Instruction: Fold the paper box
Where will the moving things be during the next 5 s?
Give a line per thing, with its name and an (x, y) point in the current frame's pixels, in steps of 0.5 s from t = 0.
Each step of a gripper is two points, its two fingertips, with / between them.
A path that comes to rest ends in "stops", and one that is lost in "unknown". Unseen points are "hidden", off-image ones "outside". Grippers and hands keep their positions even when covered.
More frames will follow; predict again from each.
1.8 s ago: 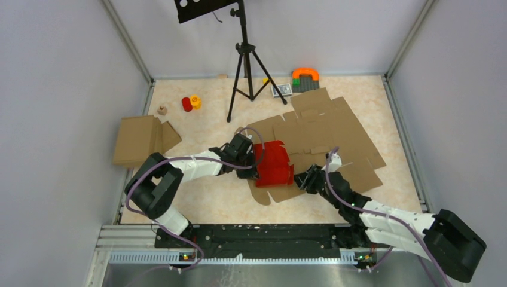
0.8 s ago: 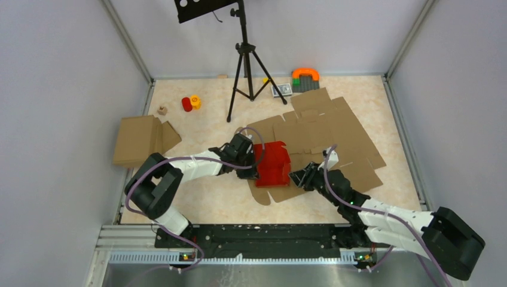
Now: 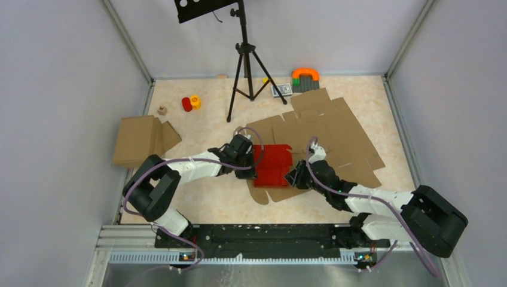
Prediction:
robot's left gripper: (257, 178)/(257, 178) (253, 177)/(253, 177) (253, 178)/(253, 178) (253, 177)/(253, 177) (253, 177)/(253, 177) (251, 178)/(251, 178) (251, 178)/(251, 178) (250, 178)/(253, 177) (240, 165)/(255, 165) (239, 158)/(251, 160) (251, 155)/(255, 156)
robot's right gripper: (285, 175)/(288, 176) (282, 177)/(285, 177) (286, 175)/(286, 175) (285, 175)/(291, 174) (284, 176)/(287, 175) (283, 176)/(293, 173) (283, 181)/(288, 180) (280, 181)/(294, 176) (287, 157)/(303, 153) (280, 158)/(294, 152) (281, 156)/(290, 152)

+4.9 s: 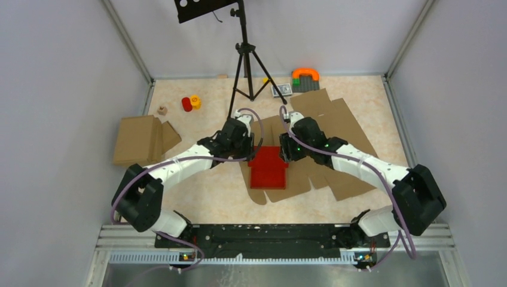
red paper box: (268, 166) (268, 164) (269, 162) (270, 163) (271, 165) (274, 166) (274, 161) (275, 167) (276, 172) stops
large flat brown cardboard sheet: (311, 149) (311, 149) (311, 149) (311, 149) (311, 149) (311, 149) (311, 151) (310, 160) (309, 163) stops
robot's left gripper: (249, 155)/(255, 156) (254, 156)/(254, 156) (252, 153)/(252, 153) (255, 149)/(255, 149) (257, 155)/(257, 155) (258, 158)/(258, 158) (258, 154)/(258, 154) (260, 158)/(260, 158) (261, 165)/(261, 165) (259, 169)/(259, 169) (260, 171)/(260, 171)
robot's right gripper: (281, 155)/(289, 151) (285, 156)/(285, 156) (283, 149)/(283, 149) (286, 147)/(286, 147) (288, 154)/(288, 154) (289, 157)/(289, 157) (288, 151)/(288, 151) (289, 157)/(289, 157) (290, 163)/(290, 163) (289, 166)/(289, 166) (288, 168)/(288, 168)

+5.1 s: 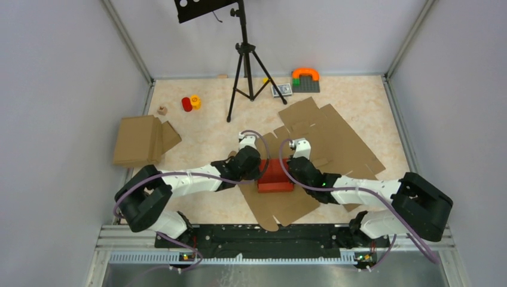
red paper box: (276, 175) (279, 174) (281, 173) (281, 169) (280, 164) (276, 159) (275, 159) (277, 161) (278, 163) stops
robot's left gripper: (260, 171)/(260, 171) (264, 166)/(264, 166) (264, 165)/(264, 165) (265, 162)/(265, 162) (263, 161)/(263, 161) (257, 148)/(257, 148) (259, 151)/(259, 151) (262, 155)/(262, 155) (265, 154)/(265, 154) (263, 158)/(263, 158) (263, 160)/(263, 160)
robot's right gripper: (289, 168)/(289, 168) (277, 164)/(294, 157) (288, 166)/(306, 161) (293, 164)/(302, 162) (293, 159)/(293, 159) (288, 144)/(288, 144) (288, 147)/(288, 147) (291, 153)/(291, 153) (293, 157)/(293, 157) (290, 158)/(291, 158) (280, 167)/(291, 162)

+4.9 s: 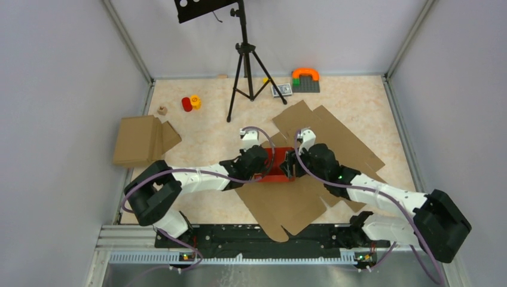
red paper box: (277, 165) (285, 166) (283, 168) (283, 170) (284, 172) (283, 176) (283, 180) (283, 184) stops
robot's left gripper: (263, 160)/(263, 160) (269, 154)/(269, 154) (268, 155)/(268, 155) (268, 159)/(268, 159) (265, 161)/(267, 162) (250, 155)/(259, 156) (259, 163)/(268, 160) (250, 160)/(261, 155) (263, 168)/(275, 164) (262, 174)/(271, 171) (261, 174)/(272, 171)
robot's right gripper: (280, 165)/(290, 160) (286, 169)/(303, 161) (286, 155)/(304, 143) (277, 159)/(287, 142) (276, 155)/(278, 152) (277, 166)/(279, 162) (276, 175)/(284, 162) (281, 182)/(288, 173) (278, 182)/(289, 171) (293, 161)/(309, 161) (296, 172)/(308, 180)

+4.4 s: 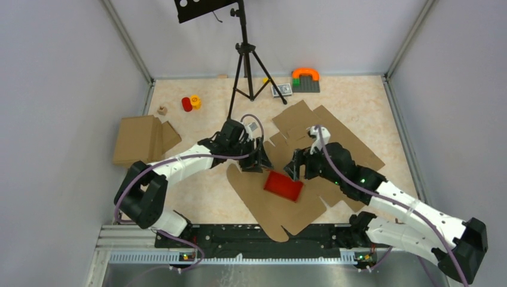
robot's left gripper: (263, 170)/(273, 167) (261, 175)/(271, 172) (265, 173)/(274, 170) (265, 174)/(275, 170) (263, 176)/(274, 172) (264, 180)/(276, 175) (259, 179)/(274, 174) (260, 184)/(275, 179) (265, 183)/(278, 178) (268, 184)/(280, 180) (263, 179)/(276, 176)
robot's right gripper: (285, 167)/(301, 161) (299, 170)/(312, 176) (291, 174)/(301, 182) (297, 167)/(314, 178) (292, 167)/(302, 173) (289, 172)/(301, 181) (289, 172)/(300, 181) (289, 174)/(301, 183) (289, 175)/(298, 183) (294, 174)/(308, 183) (293, 174)/(309, 183)

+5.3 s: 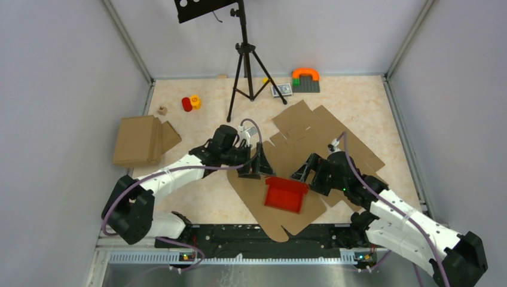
robot's left gripper: (262, 177)/(275, 174) (265, 178)/(277, 176) (267, 183)/(279, 181) (266, 182)/(279, 181) (263, 177)/(275, 181) (263, 180)/(274, 185) (273, 182)/(274, 182) (268, 182)/(276, 186) (273, 180)/(280, 186) (278, 182)/(278, 182) (277, 167)/(277, 167)
robot's right gripper: (291, 177)/(306, 185) (289, 178)/(303, 186) (290, 181)/(304, 189) (292, 183)/(307, 191) (291, 183)/(305, 190) (291, 184)/(304, 190) (291, 183)/(301, 188) (291, 186)/(302, 188) (293, 190)/(299, 188) (290, 191)/(292, 191) (290, 173)/(290, 173)

